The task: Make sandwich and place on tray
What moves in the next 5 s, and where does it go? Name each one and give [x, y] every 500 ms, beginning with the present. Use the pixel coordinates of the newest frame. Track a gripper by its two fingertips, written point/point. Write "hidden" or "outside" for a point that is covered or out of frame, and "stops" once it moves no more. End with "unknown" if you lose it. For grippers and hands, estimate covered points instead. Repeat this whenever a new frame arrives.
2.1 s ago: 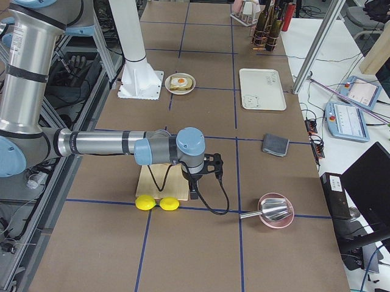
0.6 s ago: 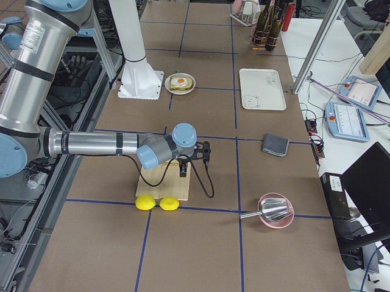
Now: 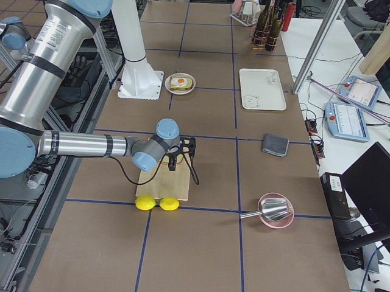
plain bread slice: [170, 157] [170, 157] [170, 157] [170, 157] [170, 157] hidden hidden hidden hidden [180, 80] [180, 79]
robot's right gripper: [175, 151]/[174, 167] [173, 152]/[170, 168] [171, 154]/[169, 168] [170, 160]/[169, 164] [169, 160]/[169, 162] [168, 154]/[168, 156] [174, 133]/[174, 134] [185, 104]/[185, 105] [183, 90]/[182, 90] [179, 85]/[179, 85] [180, 84]/[180, 85]

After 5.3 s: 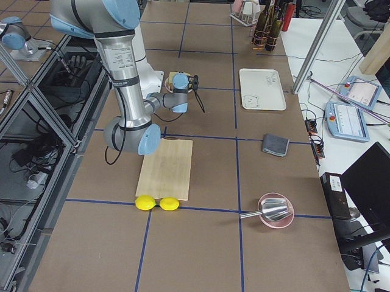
robot's left gripper: outside outside outside outside [209, 3]/[206, 4] [200, 24]/[198, 24] [189, 44]/[188, 45] [183, 60]/[183, 62] [178, 69]/[178, 71] [178, 72]/[178, 73] [178, 73]/[178, 74]
robot's right gripper: [180, 84]/[180, 85] [182, 84]/[182, 85] [182, 84]/[182, 85] [183, 78]/[183, 89] [182, 90]/[181, 105] [188, 109]/[185, 124] [189, 114]/[186, 129] stops

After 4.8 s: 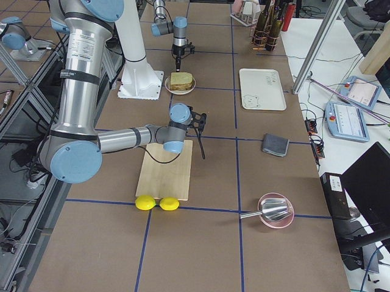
plain bread slice: [182, 79] [182, 79] [182, 79] [182, 79] [181, 79] [180, 80] [184, 79] [200, 78] [224, 78] [248, 79] [258, 81]
round white plate: [180, 84] [180, 84] [180, 84] [180, 84] [180, 84] [179, 85] [183, 84] [198, 84] [223, 84] [248, 83] [258, 86]
bread slice with fried egg: [180, 83] [180, 83] [180, 83] [180, 83] [180, 84] [180, 85] [184, 84] [199, 83] [224, 83] [248, 83] [258, 85]
robot's left gripper: [178, 72]/[178, 74] [178, 74]/[178, 75] [178, 75]/[178, 76] [178, 76]/[178, 76] [178, 76]/[178, 77] [178, 75]/[178, 76] [178, 75]/[178, 76] [187, 74]/[187, 74] [211, 78]/[211, 78] [235, 79]/[236, 79] [244, 82]/[245, 82]

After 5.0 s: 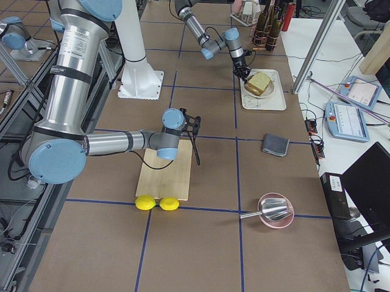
robot's left gripper: [245, 82]/[245, 82] [246, 83]/[247, 83] [246, 81]/[248, 81] [240, 73]/[242, 72] [225, 61]/[227, 61] [212, 45]/[212, 46] [213, 24]/[211, 25] [216, 8]/[214, 10] outside/[217, 0] outside outside
robot's right gripper: [184, 117]/[180, 133] [184, 117]/[180, 133] [184, 117]/[181, 133] [186, 117]/[182, 134] [187, 124]/[182, 141] [184, 143]/[181, 160] [175, 164]/[174, 183] [173, 178]/[173, 198] [176, 183]/[178, 203] [183, 179]/[185, 200] [185, 176]/[187, 198]

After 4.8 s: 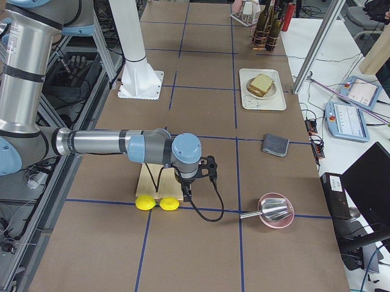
robot's right gripper: [184, 176]/[186, 197] [186, 177]/[188, 198] [186, 177]/[188, 199] [185, 177]/[187, 199] [186, 177]/[189, 198] [186, 177]/[189, 198] [186, 176]/[188, 197] [187, 175]/[189, 195] [189, 175]/[192, 195] [195, 173]/[199, 193] [195, 171]/[198, 192]

